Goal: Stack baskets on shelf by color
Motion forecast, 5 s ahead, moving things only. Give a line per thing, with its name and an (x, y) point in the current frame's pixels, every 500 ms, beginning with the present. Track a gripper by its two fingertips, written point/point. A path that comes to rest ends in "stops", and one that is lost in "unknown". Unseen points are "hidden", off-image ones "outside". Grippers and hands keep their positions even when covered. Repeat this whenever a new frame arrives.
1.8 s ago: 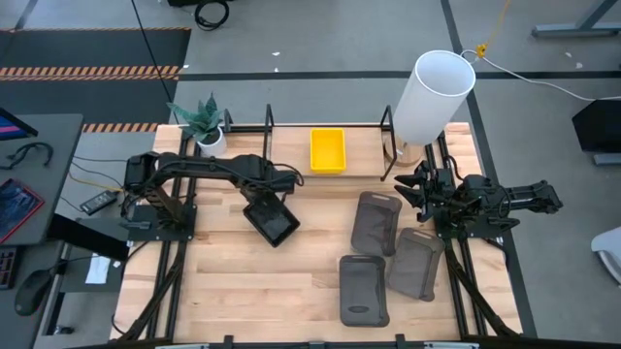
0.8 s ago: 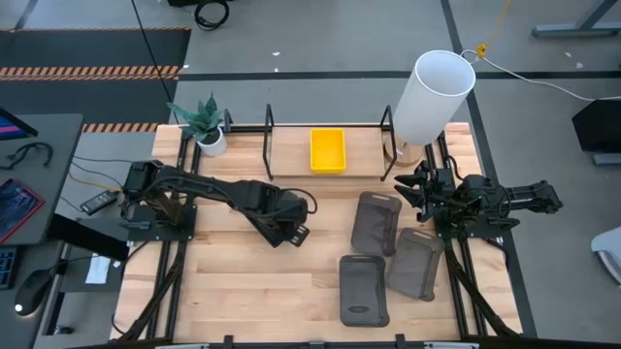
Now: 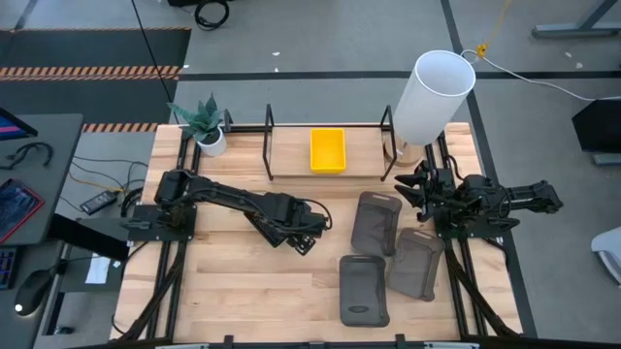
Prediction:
black basket: (272, 220) (272, 220) (285, 218) (294, 186) (290, 156) (288, 155) (286, 154) (287, 151) stops
robot's left gripper: (286, 229)/(294, 237) (283, 237)/(289, 245) (286, 244)/(286, 245) (296, 204)/(296, 205) (288, 178)/(288, 179) (284, 176)/(284, 178) (282, 165)/(282, 174) (285, 163)/(285, 170) (302, 168)/(303, 176) (317, 189)/(318, 197) (305, 175)/(307, 183)

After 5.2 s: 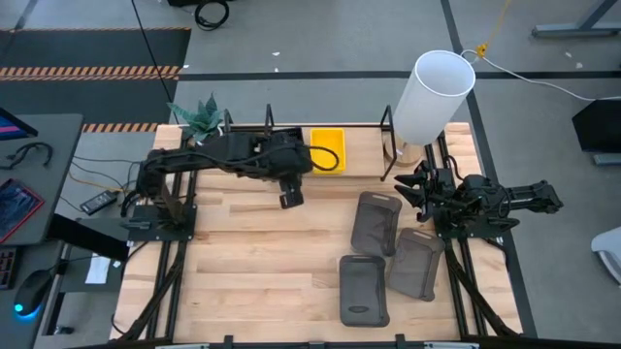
robot's left gripper: (300, 167)/(302, 175) (297, 173)/(299, 181) (283, 184)/(285, 191) (263, 177)/(265, 184) (241, 180)/(243, 188) (234, 187)/(235, 189) (239, 195)/(239, 196) (242, 199)/(242, 200) stops
robot's right gripper: (395, 186)/(395, 178) (395, 186)/(394, 178) (395, 186)/(394, 178) (395, 186)/(394, 178) (395, 186)/(394, 178) (397, 184)/(396, 176) (396, 190)/(394, 183) (384, 202)/(383, 195) (371, 203)/(374, 196) (349, 234)/(352, 225) (350, 258)/(351, 248)

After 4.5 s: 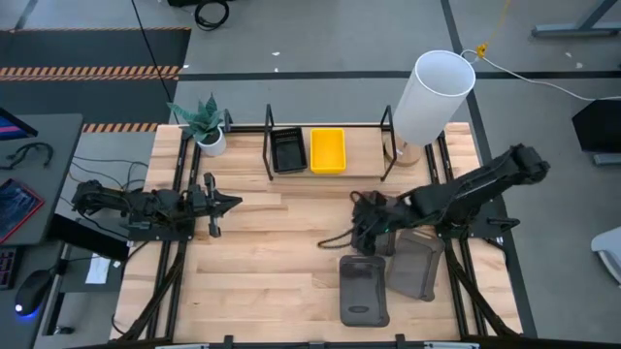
gray translucent tray: (364, 291) (364, 291) (364, 291) (365, 293) (360, 295) (367, 275) (377, 240) (381, 226) stops
robot's right gripper: (349, 234)/(352, 225) (350, 258)/(351, 248) (350, 263)/(350, 253) (349, 263)/(349, 263) (347, 261)/(347, 261) (355, 245)/(355, 245) (377, 203)/(377, 203) (378, 188)/(378, 188) (373, 196)/(374, 195) (373, 202)/(374, 198) (378, 195)/(379, 190)

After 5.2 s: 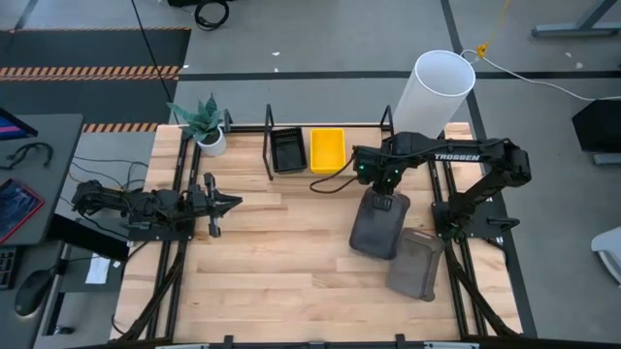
gray translucent tray: (380, 225) (380, 229) (378, 232) (378, 234) (376, 235) stops
gray translucent tray: (415, 264) (415, 264) (415, 264) (415, 264) (415, 264) (415, 264) (415, 264) (415, 266) (416, 269) (407, 257) (393, 238)
robot's right gripper: (378, 193)/(378, 192) (378, 198)/(378, 198) (377, 201)/(377, 201) (376, 206)/(377, 203) (392, 209)/(396, 202) (407, 220)/(411, 213) (414, 234)/(419, 226) (415, 238)/(419, 230) (418, 242)/(418, 241) (422, 229)/(422, 229) (407, 207)/(407, 207)

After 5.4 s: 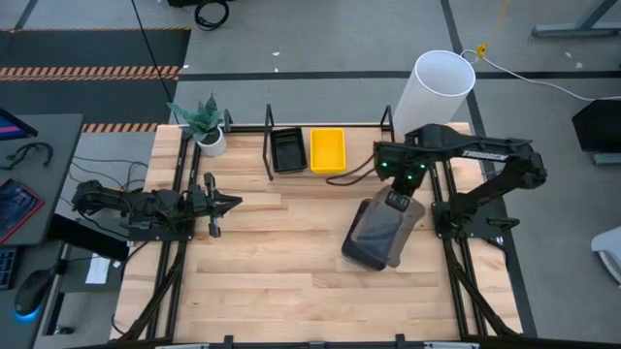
gray translucent tray: (387, 227) (383, 232) (382, 235) (380, 238) (378, 240) (378, 240) (378, 240) (378, 240) (378, 240) (381, 237) (382, 231)
robot's right gripper: (398, 197)/(398, 197) (391, 202)/(391, 202) (384, 211)/(385, 210) (383, 211)/(383, 211) (382, 213)/(384, 209) (374, 210)/(377, 203) (360, 258)/(363, 249) (365, 272)/(368, 263) (367, 273)/(370, 263) (365, 271)/(368, 262) (369, 271)/(370, 267)

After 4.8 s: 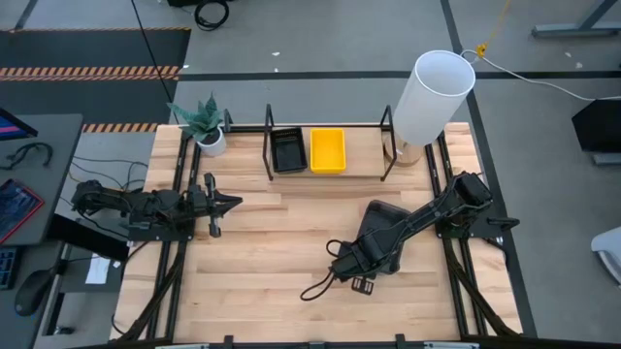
gray translucent tray: (382, 237) (382, 222) (378, 204) (364, 174) (367, 148) (371, 138) (372, 146) (369, 152) (365, 143) stops
gray translucent tray: (382, 237) (382, 222) (378, 204) (364, 174) (367, 148) (371, 138) (372, 146) (369, 152) (365, 143) stops
gray translucent tray: (382, 237) (382, 222) (378, 204) (364, 174) (367, 148) (371, 138) (372, 146) (369, 152) (365, 143) stops
robot's right gripper: (367, 271)/(369, 263) (373, 268)/(373, 267) (369, 242)/(369, 242) (360, 212)/(360, 211) (363, 183)/(363, 182) (366, 170)/(366, 169) (367, 179)/(367, 178) (361, 185)/(362, 184) (359, 175)/(359, 174) (365, 177)/(365, 175) (368, 176)/(369, 168)

